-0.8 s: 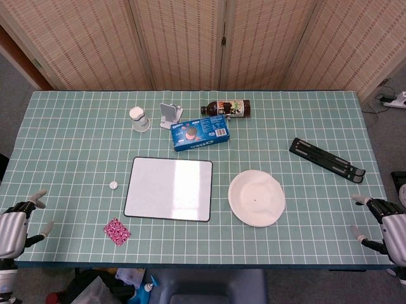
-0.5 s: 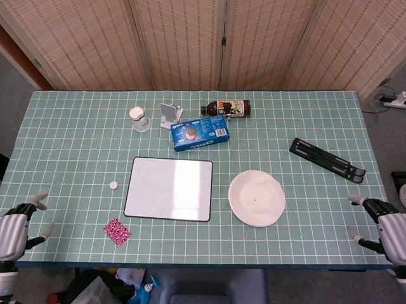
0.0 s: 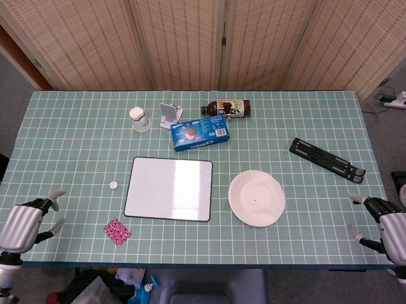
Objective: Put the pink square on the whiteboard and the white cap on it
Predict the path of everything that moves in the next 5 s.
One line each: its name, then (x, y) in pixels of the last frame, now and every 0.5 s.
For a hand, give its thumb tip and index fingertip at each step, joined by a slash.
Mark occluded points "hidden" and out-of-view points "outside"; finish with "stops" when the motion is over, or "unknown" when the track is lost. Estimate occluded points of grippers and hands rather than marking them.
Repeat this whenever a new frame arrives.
pink patterned square: (117, 232) (117, 232) (117, 232) (117, 232) (117, 232) (117, 232) (117, 232) (117, 232) (116, 233) (116, 229) (128, 213)
left robot hand: (64, 220)/(66, 190) (89, 227)/(104, 204) (94, 236)/(111, 217) (102, 238)/(119, 222) (107, 237)/(124, 223) (109, 237)/(126, 225) (110, 238)/(127, 226) (111, 238)/(127, 226) (110, 238)/(126, 227) (111, 234)/(125, 221) (123, 217)/(135, 203)

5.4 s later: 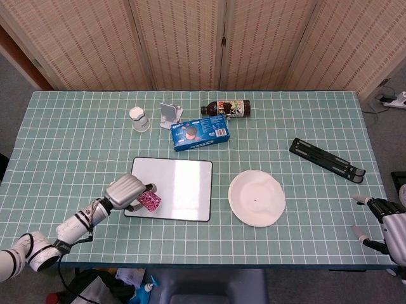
pink patterned square: (148, 199) (164, 191) stops
small white cap: (114, 185) (114, 185) hidden (114, 185) (114, 185) (114, 185) (113, 185) (116, 183) (136, 184) (160, 187) (161, 189)
left robot hand: (143, 204)/(154, 190) (152, 194)/(169, 172) (125, 196)/(132, 181) (116, 195)/(123, 179) (116, 192)/(122, 177) (115, 192)/(120, 179) (115, 191)/(118, 180) (118, 189)/(121, 179) (137, 189)/(141, 179) (159, 193)/(164, 183) (159, 195)/(166, 184)

